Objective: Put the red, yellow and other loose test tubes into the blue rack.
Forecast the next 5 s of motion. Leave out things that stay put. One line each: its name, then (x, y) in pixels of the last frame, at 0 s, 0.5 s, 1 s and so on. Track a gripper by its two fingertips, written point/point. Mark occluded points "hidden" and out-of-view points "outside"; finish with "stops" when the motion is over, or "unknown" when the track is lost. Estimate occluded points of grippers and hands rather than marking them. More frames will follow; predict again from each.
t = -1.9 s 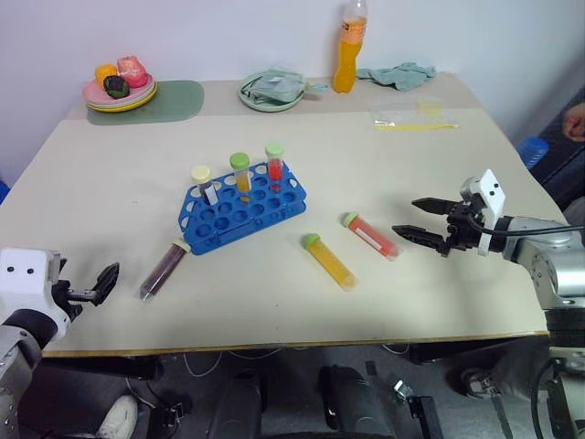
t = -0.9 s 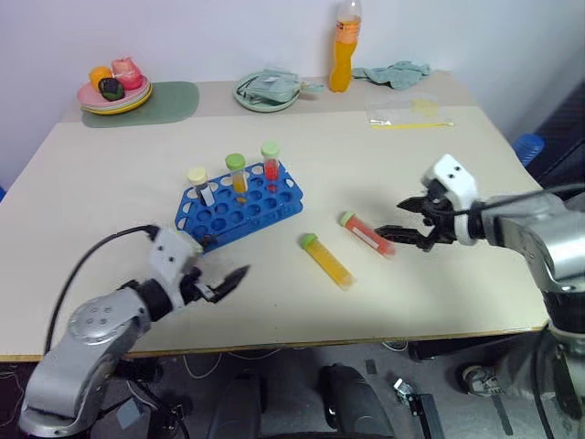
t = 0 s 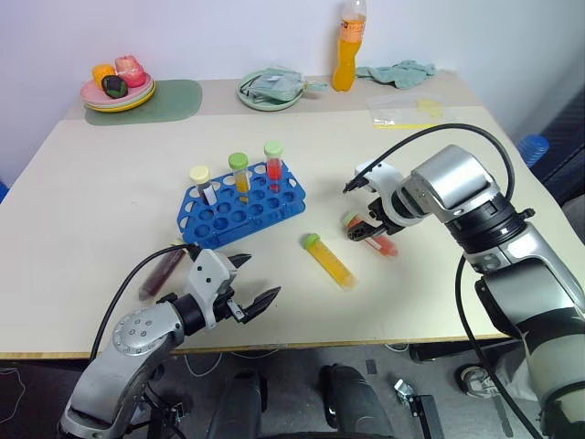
red test tube with green cap: (372, 236) (364, 227) (322, 193) (288, 168) (285, 176) (283, 184) stops
yellow test tube with green cap: (329, 262) (329, 262) (327, 261) (324, 261) (322, 261) (320, 261) (320, 262) (324, 262) (324, 259) (322, 255) (261, 205)
left gripper: (281, 287)/(252, 255) (280, 287)/(250, 256) (267, 272)/(235, 244) (257, 260)/(222, 234) (259, 257)/(225, 232) (262, 254)/(227, 229) (264, 256)/(229, 232) (254, 292)/(225, 262) (255, 309)/(228, 276) (264, 313)/(237, 278) (252, 302)/(220, 273)
right gripper: (348, 236)/(368, 210) (350, 223)/(364, 211) (311, 186)/(327, 179) (278, 160)/(297, 157) (271, 165)/(293, 158) (265, 169)/(289, 159) (290, 153)/(324, 134) (311, 228)/(334, 204) (310, 259)/(329, 237) (309, 254)/(325, 238) (249, 206)/(265, 190)

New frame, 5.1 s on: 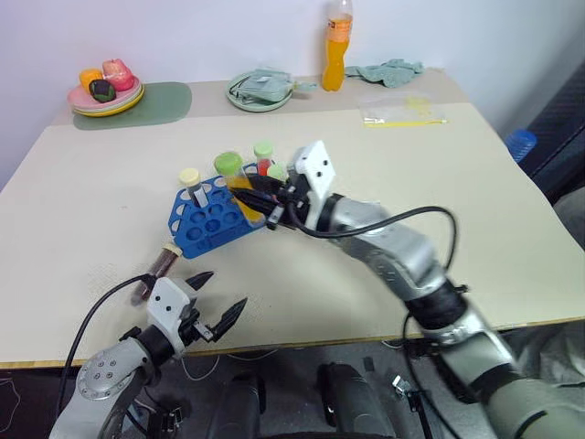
red test tube with green cap: (280, 187) hidden (280, 187) (280, 187) (280, 187) (280, 187) (280, 187) (293, 187) stops
yellow test tube with green cap: (240, 188) (236, 181) (238, 187) (245, 202) (247, 200) (247, 200) (247, 200) (260, 199) stops
dark brown test tube with cream cap: (156, 273) (156, 273) (156, 273) (156, 273) (156, 273) (156, 273) (143, 277) (160, 188) (211, 198) (223, 200) (220, 205)
left gripper: (247, 297)/(214, 272) (250, 278)/(212, 254) (252, 270)/(216, 244) (248, 274)/(210, 252) (172, 259)/(137, 240) (177, 265)/(161, 251) (154, 278)/(141, 265) (176, 187)/(148, 181) (220, 187)/(202, 187) (232, 190)/(214, 189) (232, 195)/(207, 192)
right gripper: (229, 190)/(246, 175) (224, 177)/(241, 166) (227, 183)/(243, 173) (218, 195)/(246, 170) (218, 190)/(245, 147) (245, 257)/(253, 205) (245, 259)/(253, 207) (263, 247)/(278, 208) (271, 232)/(293, 201) (273, 234)/(297, 203) (275, 235)/(299, 203)

